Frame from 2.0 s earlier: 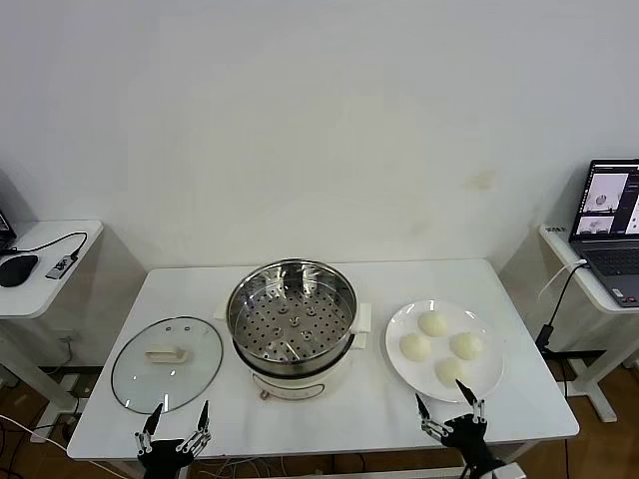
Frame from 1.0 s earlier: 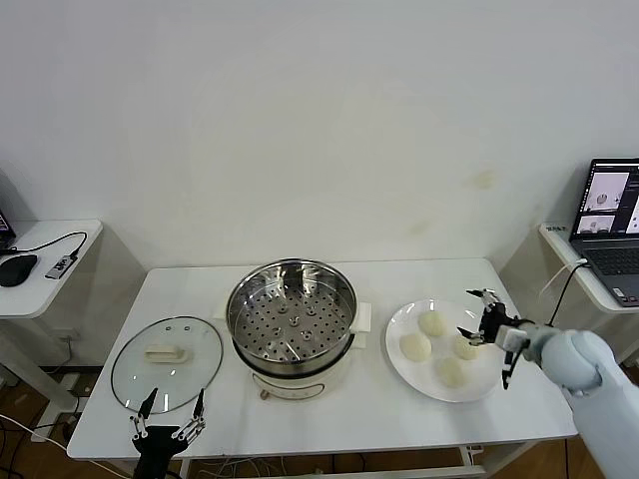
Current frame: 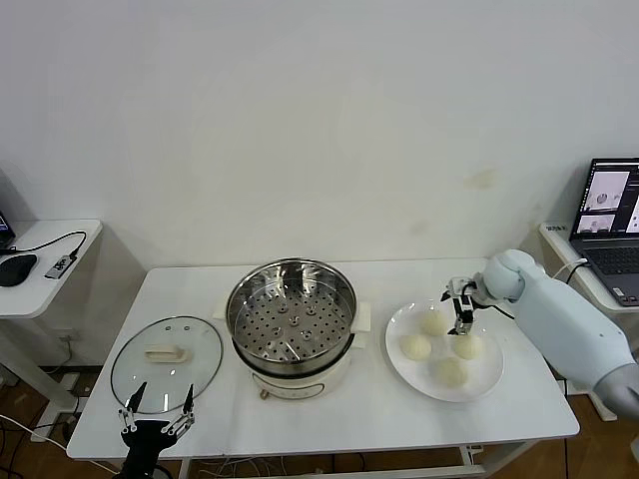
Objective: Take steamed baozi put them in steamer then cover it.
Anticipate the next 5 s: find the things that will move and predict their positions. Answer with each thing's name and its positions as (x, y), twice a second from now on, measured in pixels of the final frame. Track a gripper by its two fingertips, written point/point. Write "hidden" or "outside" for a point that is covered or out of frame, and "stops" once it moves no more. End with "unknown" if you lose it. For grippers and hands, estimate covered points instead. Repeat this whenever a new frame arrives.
white baozi: (432, 323) (432, 323) (432, 323) (433, 316) (415, 294) (368, 267) (322, 260) (295, 279) (290, 287) stops
robot's left gripper: (147, 382)/(193, 384) (146, 381)/(192, 384) (146, 381)/(192, 384) (145, 379)/(192, 382) (150, 378)/(195, 382) (147, 377)/(192, 379) (143, 376)/(189, 377) (139, 375)/(185, 376) (138, 374)/(184, 375) (138, 372)/(184, 373) (137, 368)/(184, 370)
robot's right gripper: (443, 305)/(449, 337) (437, 307)/(443, 337) (435, 314)/(440, 336) (437, 304)/(442, 325) (415, 263)/(420, 286) (353, 235)/(363, 259) (296, 261)/(315, 281) (280, 277)/(303, 290) (276, 278)/(307, 290) (292, 253)/(323, 273) (367, 253)/(385, 286)

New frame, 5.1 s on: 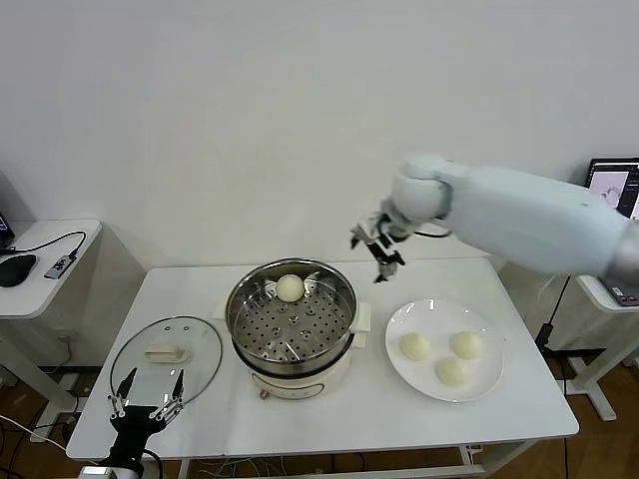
white baozi: (415, 346) (415, 346) (415, 346) (415, 346) (416, 343) (417, 333) (377, 297) (330, 271) (277, 296) (259, 312) (259, 314)
robot's right gripper: (382, 261)/(399, 295) (424, 302)/(436, 337) (421, 323)/(431, 357) (417, 330)/(426, 362) (417, 335)/(423, 358) (422, 314)/(427, 336) (390, 261)/(394, 285) (316, 265)/(318, 290) (271, 293)/(272, 318) (265, 298)/(265, 326) (277, 279)/(279, 315)

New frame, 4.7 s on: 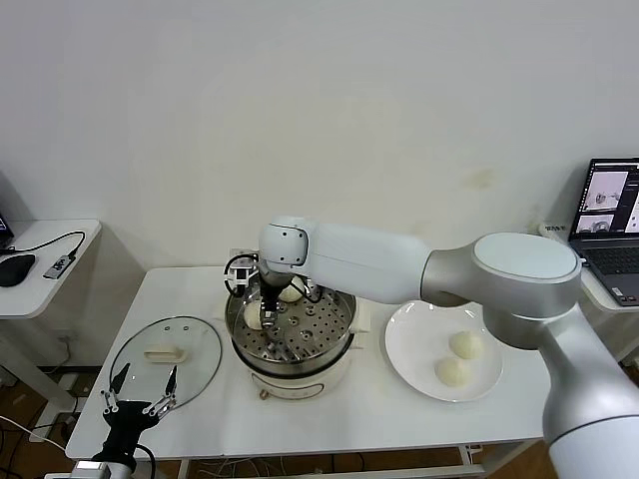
white baozi: (451, 371) (451, 371) (451, 371) (451, 371) (451, 371) (452, 370) (452, 369) (446, 350) (419, 293) (345, 272) (325, 298)
robot's right gripper: (266, 293)/(266, 328) (298, 271)/(304, 307) (389, 282)/(403, 318) (447, 318)/(463, 355) (460, 350)/(474, 386) (453, 352)/(465, 387) (450, 359)/(458, 384) (445, 341)/(452, 365) (408, 272)/(414, 296) (327, 269)/(340, 293) (278, 308)/(299, 327)

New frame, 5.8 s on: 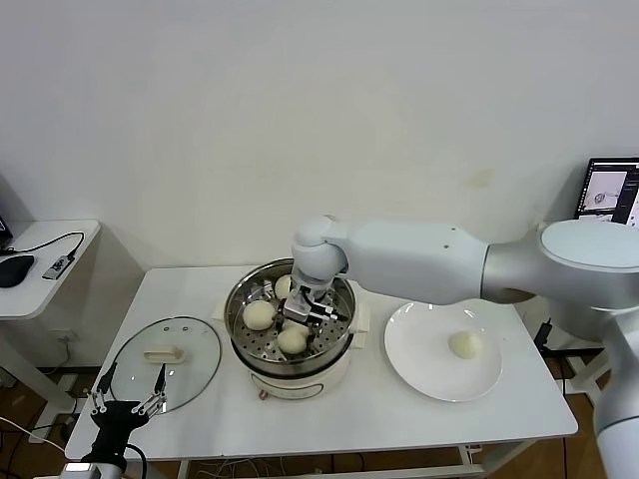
white baozi: (466, 345) (466, 345) (466, 345) (466, 345) (466, 345) (466, 344) (465, 343) (464, 342) (453, 313) (402, 267) (337, 271)
robot's right gripper: (280, 335)/(308, 346) (275, 316)/(312, 333) (325, 265)/(349, 297) (410, 275)/(425, 309) (460, 309)/(471, 343) (470, 324)/(479, 358) (466, 329)/(474, 360) (466, 333)/(472, 356) (449, 298)/(454, 322) (397, 255)/(400, 281) (339, 263)/(339, 290)

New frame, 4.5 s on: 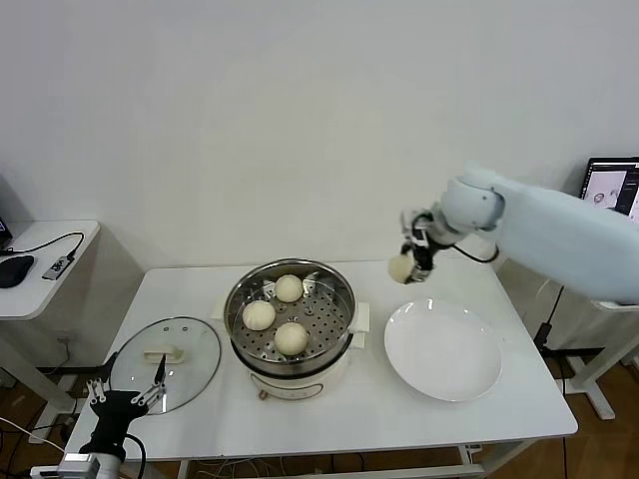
white baozi: (402, 267) (337, 271) (319, 295) (318, 306) stops
robot's left gripper: (117, 352)/(165, 354) (115, 351)/(163, 352) (112, 349)/(162, 351) (114, 349)/(163, 351) (112, 350)/(161, 352) (114, 350)/(162, 352) (119, 353)/(167, 355) (107, 365)/(153, 377) (120, 358)/(143, 383) (137, 339)/(148, 365) (149, 326)/(157, 351)
robot's right gripper: (397, 255)/(400, 281) (339, 263)/(339, 290) (323, 284)/(323, 310) (322, 294)/(322, 320) (324, 277)/(323, 312) (329, 263)/(322, 300) (355, 247)/(331, 280) (451, 266)/(413, 284) (530, 315)/(485, 322) (549, 340)/(503, 344) (547, 351)/(501, 355)

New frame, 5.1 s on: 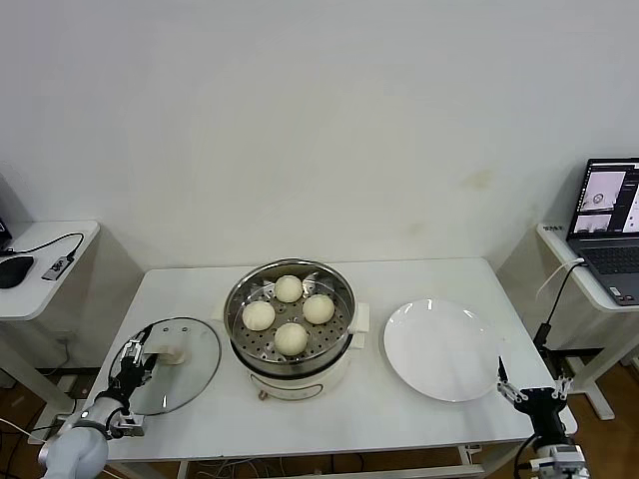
glass lid with cream handle: (167, 364) (167, 364) (163, 365) (148, 359) (124, 349) (136, 323) (197, 310) (253, 307) (280, 309) (289, 311) (291, 311)
robot's left gripper: (150, 323)/(157, 348) (153, 318)/(161, 342) (157, 327)/(160, 337) (149, 329)/(151, 331) (115, 311)/(116, 313) (121, 281)/(123, 283) (184, 265)/(186, 268) (241, 263)/(242, 266) (273, 265)/(274, 268) (283, 267)/(283, 270) (285, 268)/(286, 271)
robot's right gripper: (546, 352)/(501, 356) (543, 356)/(498, 360) (540, 359)/(495, 363) (533, 359)/(489, 364) (525, 359)/(481, 366) (513, 366)/(470, 375) (498, 373)/(457, 382) (482, 377)/(442, 386) (482, 379)/(443, 388) stops

